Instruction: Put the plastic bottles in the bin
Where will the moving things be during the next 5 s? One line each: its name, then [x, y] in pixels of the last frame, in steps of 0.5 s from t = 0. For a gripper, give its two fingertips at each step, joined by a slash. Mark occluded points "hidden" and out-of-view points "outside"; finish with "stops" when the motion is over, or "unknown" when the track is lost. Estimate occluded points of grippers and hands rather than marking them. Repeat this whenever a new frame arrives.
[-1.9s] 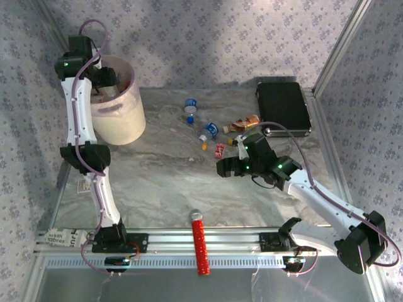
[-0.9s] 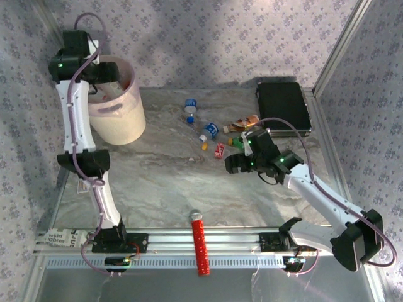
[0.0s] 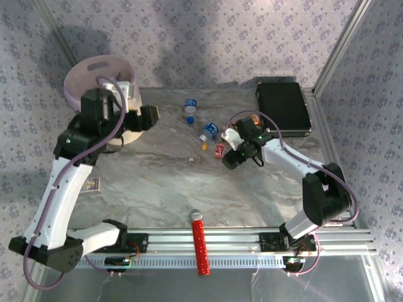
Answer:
clear bottle with red label and yellow cap: [223, 152] [223, 152] [220, 154] [220, 152] [207, 153] [196, 154] [195, 153] [178, 126] [113, 77] [103, 80] [98, 85]
robot's left gripper: [134, 110]/[155, 110] [156, 150]/[167, 143] [160, 154]/[168, 144] [162, 154]/[168, 144] [175, 155]/[183, 143] [189, 148]/[196, 138] [191, 144]/[196, 137] [169, 114]/[176, 107] [107, 70]/[117, 62] [82, 67]/[95, 60] [86, 80]/[103, 75]
robot's right gripper: [227, 161]/[240, 149] [222, 158]/[232, 145] [222, 168]/[231, 156] [224, 167]/[232, 157] [205, 163]/[213, 152] [194, 171]/[201, 160] [192, 171]/[202, 156] [197, 169]/[211, 148] [211, 175]/[226, 156] [218, 176]/[235, 158] [223, 176]/[240, 160]

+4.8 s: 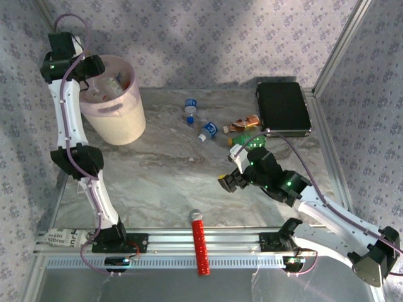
clear bottle with red label and yellow cap: [96, 82] [100, 91] [101, 92] hidden hidden hidden hidden [101, 93] stops
robot's left gripper: [84, 72]/[98, 67] [84, 85]/[106, 78] [81, 81]/[102, 75] [96, 66]/[122, 64] [120, 67]/[148, 69] [142, 62]/[172, 73] [129, 102]/[154, 113] [135, 130]/[159, 133] [147, 142]/[168, 139] [148, 144]/[166, 138] [148, 146]/[165, 140]
robot's right gripper: [221, 176]/[238, 160] [225, 175]/[243, 159] [230, 169]/[251, 157] [251, 153]/[275, 151] [257, 148]/[280, 147] [252, 145]/[274, 141] [244, 149]/[263, 137] [253, 160]/[264, 142] [251, 148]/[258, 129] [249, 152]/[254, 134] [248, 160]/[255, 144]

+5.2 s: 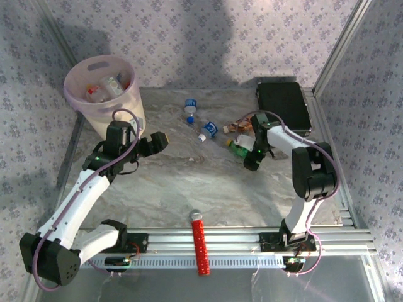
green bottle with yellow cap: [244, 152] [242, 155] [240, 155] [234, 144] [214, 146] [200, 145] [199, 144] [187, 136] [162, 115] [136, 94] [111, 73]
robot's left gripper: [148, 146]/[165, 139] [148, 146]/[164, 139] [149, 146]/[165, 138] [156, 146]/[169, 137] [180, 142]/[193, 134] [188, 141]/[199, 135] [189, 138]/[198, 133] [177, 131]/[186, 125] [122, 95]/[132, 88] [90, 71]/[100, 62] [96, 67]/[107, 60]
robot's right gripper: [249, 166]/[257, 151] [249, 164]/[256, 152] [247, 164]/[253, 154] [241, 154]/[248, 146] [213, 158]/[219, 150] [204, 157]/[211, 149] [200, 158]/[211, 145] [206, 155]/[220, 137] [215, 161]/[230, 145] [219, 170]/[233, 152] [221, 172]/[235, 153]

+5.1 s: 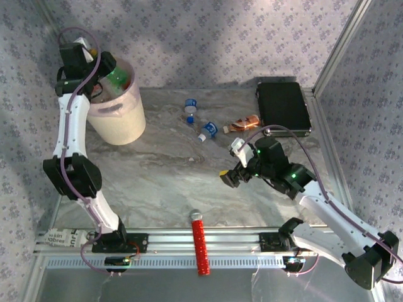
clear bottle with red label and yellow cap: [101, 93] [101, 93] [101, 94] [99, 95] [98, 96] [95, 96] hidden [93, 96] stops
green bottle with yellow cap: [113, 72] [113, 76] [114, 77] [114, 81] [113, 85] stops
brown bottle with cream cap: [242, 124] [242, 124] [242, 124] [242, 124] [242, 124] [242, 124] [242, 124] [242, 124] [243, 126] [244, 128] [238, 133]
robot's left gripper: [99, 67]/[109, 59] [98, 70]/[114, 61] [95, 67]/[106, 62] [97, 80]/[109, 74] [90, 82]/[106, 75] [82, 74]/[103, 67] [87, 86]/[113, 80] [124, 125]/[148, 122] [142, 151]/[163, 147] [148, 149]/[167, 144] [171, 146]/[188, 142]
robot's right gripper: [221, 172]/[236, 153] [223, 173]/[237, 155] [223, 175]/[238, 156] [226, 170]/[242, 153] [242, 155]/[263, 148] [249, 132]/[270, 140] [248, 110]/[262, 126] [247, 113]/[257, 129] [249, 117]/[255, 127] [252, 116]/[258, 124] [237, 119]/[245, 125]

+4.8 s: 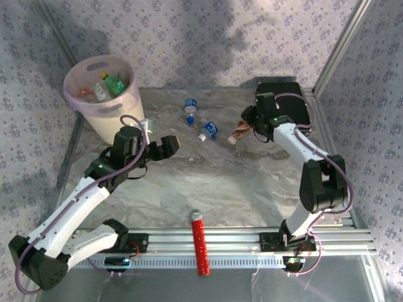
brown bottle with cream cap: [244, 127] [228, 141] [218, 147] [214, 148] [210, 146] [142, 95] [86, 78] [82, 68] [92, 81] [97, 92] [93, 96]
robot's left gripper: [158, 146]/[177, 141] [188, 150]/[204, 147] [206, 157]/[219, 154] [213, 154]/[221, 152] [210, 151]/[216, 150] [144, 103]/[151, 100] [87, 87]/[94, 83] [82, 77]/[89, 72] [89, 88]/[107, 80] [83, 88]/[97, 83] [80, 93]/[96, 88]
robot's right gripper: [246, 115]/[254, 122] [226, 130]/[235, 135] [215, 133]/[222, 136] [210, 134]/[218, 138] [207, 132]/[221, 139] [221, 125]/[237, 131] [227, 134]/[244, 140] [230, 136]/[247, 142] [231, 135]/[249, 141] [229, 138]/[247, 143] [222, 141]/[242, 145]

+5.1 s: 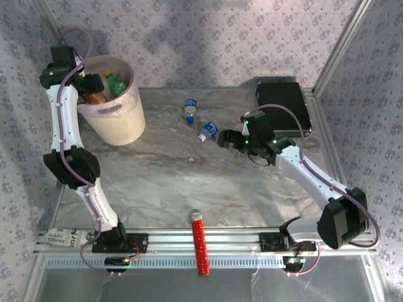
clear bottle with blue label and white cap: [210, 130] [210, 130] [210, 130] [215, 133] [220, 136] [222, 139] [213, 141] [204, 144] [192, 140] [133, 87] [106, 65]
robot's left gripper: [80, 93]/[97, 88] [69, 84]/[95, 77] [56, 82]/[85, 75] [79, 105]/[109, 100] [122, 130]/[147, 128] [155, 140]/[171, 132] [182, 142]/[194, 134] [193, 144]/[201, 137] [189, 139]/[195, 133] [112, 71]/[121, 64] [94, 59]/[106, 53]
robot's right gripper: [221, 140]/[240, 145] [217, 129]/[236, 138] [205, 122]/[223, 131] [206, 127]/[220, 135] [212, 134]/[223, 139] [213, 142]/[226, 143] [202, 162]/[213, 156] [194, 157]/[204, 150] [187, 158]/[204, 146] [199, 150]/[217, 140] [205, 156]/[224, 147]

